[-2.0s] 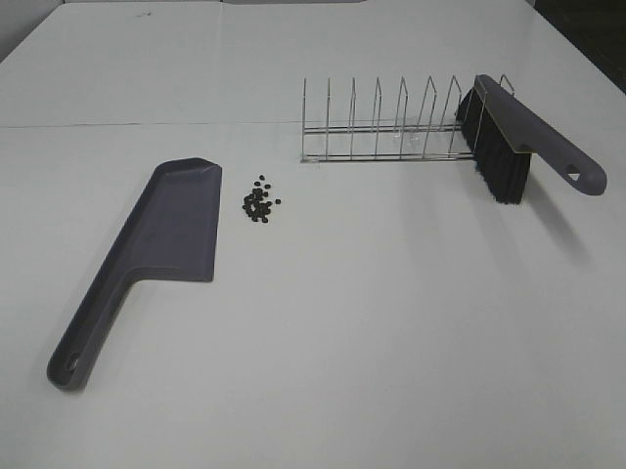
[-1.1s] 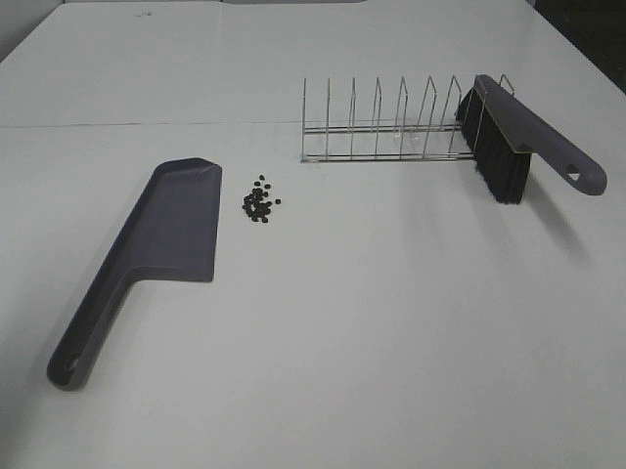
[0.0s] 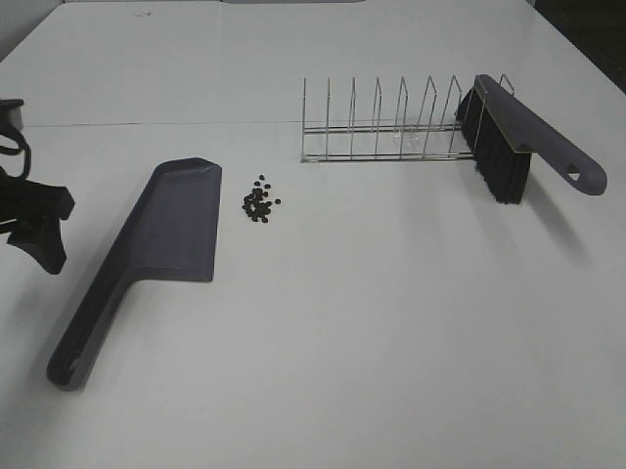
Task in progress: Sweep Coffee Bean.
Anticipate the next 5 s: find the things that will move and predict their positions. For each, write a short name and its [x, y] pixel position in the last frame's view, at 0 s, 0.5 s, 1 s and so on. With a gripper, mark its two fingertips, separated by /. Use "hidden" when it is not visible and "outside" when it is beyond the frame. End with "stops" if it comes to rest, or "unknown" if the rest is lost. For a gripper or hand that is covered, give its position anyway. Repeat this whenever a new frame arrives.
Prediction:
gray dustpan: [146, 252] [146, 252] [144, 252] [143, 251] [142, 251] [135, 217] [133, 206] [132, 208] stops
left gripper: [56, 274]/[0, 272] [109, 299]/[35, 297] [113, 306]/[51, 303] [114, 311]/[66, 307] [114, 316]/[81, 312] [107, 284]/[71, 281] [105, 275]/[67, 271] stops

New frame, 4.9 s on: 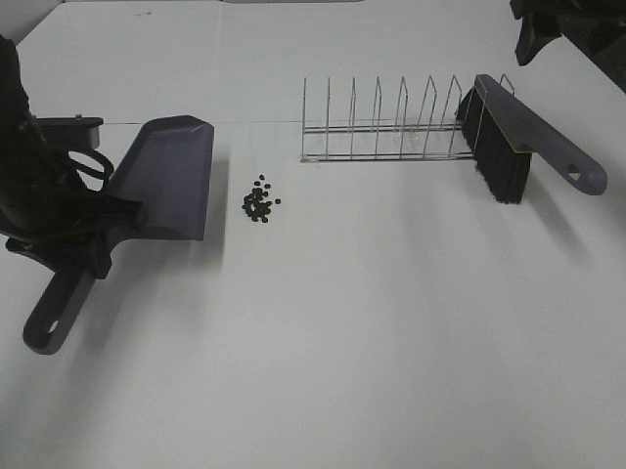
gray dustpan: [132, 213] [132, 214] [132, 214] [132, 216] [132, 217] [131, 219] [126, 220] [120, 235] [150, 252] stops
gray brush with black bristles: [520, 142] [520, 142] [520, 137] [519, 125] [549, 70] [589, 8] [598, 78] [584, 121] [492, 170] [421, 216] [363, 211]
dark coffee beans: [258, 201] [258, 201] [258, 201] [258, 201] [258, 201] [258, 201] [258, 201] [258, 201] [258, 201] [258, 201] [228, 218]
left gripper: [102, 278]/[65, 275] [102, 278]/[65, 275] [101, 279]/[64, 275] [101, 280]/[64, 276] [100, 281]/[63, 277] [100, 282]/[63, 278] [95, 282]/[57, 278] [89, 295]/[54, 291] [121, 317]/[88, 312] [125, 320]/[92, 315] [125, 320]/[92, 315]
right gripper: [520, 65]/[592, 57] [502, 101]/[562, 96] [492, 121]/[539, 118] [494, 116]/[525, 112] outside outside [584, 43]/[620, 33] [557, 89]/[594, 80] [454, 135]/[487, 125] [377, 188]/[404, 177] [318, 182]/[344, 171]

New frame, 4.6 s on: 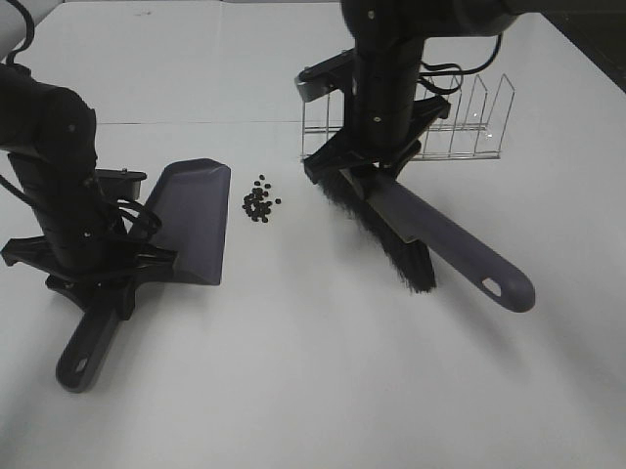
gray brush with black bristles: [408, 225] [352, 207] [295, 190] [306, 173] [306, 198] [267, 220] [282, 158] [353, 94] [490, 64] [590, 148] [561, 175]
dark coffee beans: [258, 201] [220, 222] [182, 242] [166, 250] stops
right gripper: [363, 199]/[388, 188] [306, 178]/[332, 166] [250, 156]/[277, 145] [262, 142]/[288, 130] [260, 175]/[287, 163] [217, 200]/[243, 187] [230, 136]/[258, 122] [302, 65]/[333, 51] [443, 33]/[478, 20] [557, 118]/[591, 111] [531, 149]/[562, 140]

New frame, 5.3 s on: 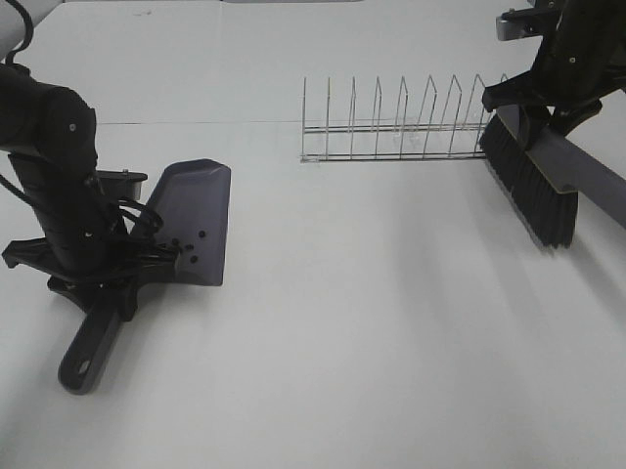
gray dustpan: [154, 254] [154, 254] [154, 254] [154, 254] [154, 254] [161, 253] [198, 250] [227, 250] [226, 258] stops
gray brush with black bristles: [553, 171] [543, 163] [534, 155] [525, 147] [518, 141] stops
dark coffee beans: [166, 250] [166, 250] [166, 250] [166, 250] [166, 250] [173, 249] [205, 246] [230, 246] [226, 256] stops
left gripper: [127, 320]/[93, 316] [127, 320]/[93, 316] [127, 320]/[93, 316] [127, 320]/[93, 316] [127, 320]/[93, 316] [135, 320]/[101, 315] [175, 317]/[140, 314] [209, 316]/[169, 315] [170, 293]/[119, 294] [51, 228]/[20, 226] outside
right gripper: [525, 149]/[556, 141] [516, 138]/[545, 130] [506, 127]/[534, 120] [498, 117]/[525, 110] [494, 105]/[528, 99] [496, 86]/[554, 80] [528, 90]/[594, 87] [563, 109]/[624, 107] [594, 155]/[624, 153] outside outside

